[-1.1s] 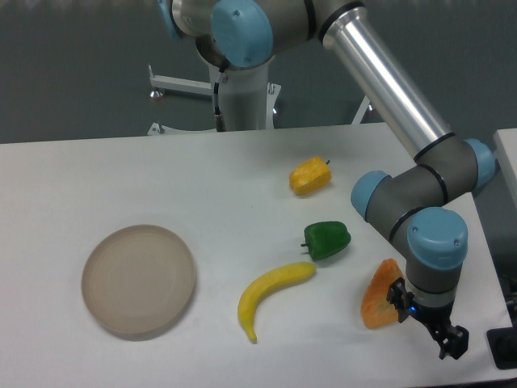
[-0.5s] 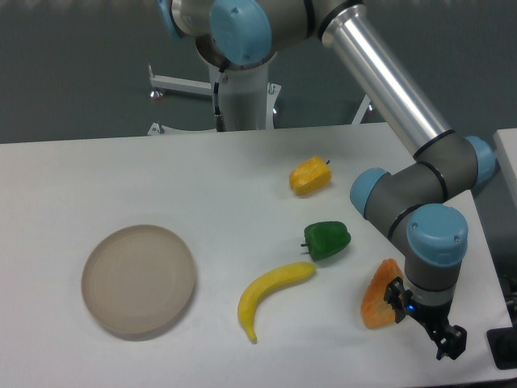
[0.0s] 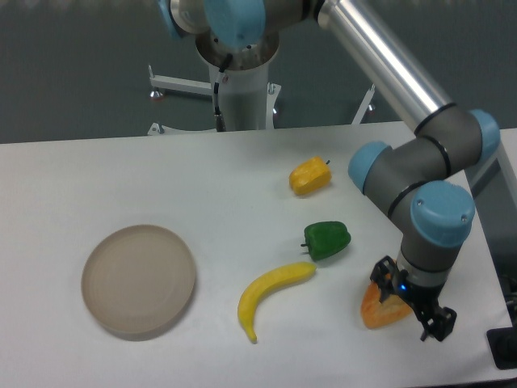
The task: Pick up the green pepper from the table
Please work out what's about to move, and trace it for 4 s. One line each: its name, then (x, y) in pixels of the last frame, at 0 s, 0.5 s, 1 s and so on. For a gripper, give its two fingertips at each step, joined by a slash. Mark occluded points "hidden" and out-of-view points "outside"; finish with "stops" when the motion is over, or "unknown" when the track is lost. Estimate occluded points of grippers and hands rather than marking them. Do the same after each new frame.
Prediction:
green pepper: (327, 240) (327, 240) (327, 240) (327, 240) (327, 240) (327, 240) (327, 240) (330, 243) (336, 247)
gripper: (425, 337)/(386, 302) (379, 284)/(347, 248) (353, 264)/(330, 226) (348, 256)/(326, 219) (343, 257)/(323, 220) (341, 255)/(321, 218) (333, 255)/(316, 219) (331, 248)/(322, 230) (347, 258)/(336, 241)

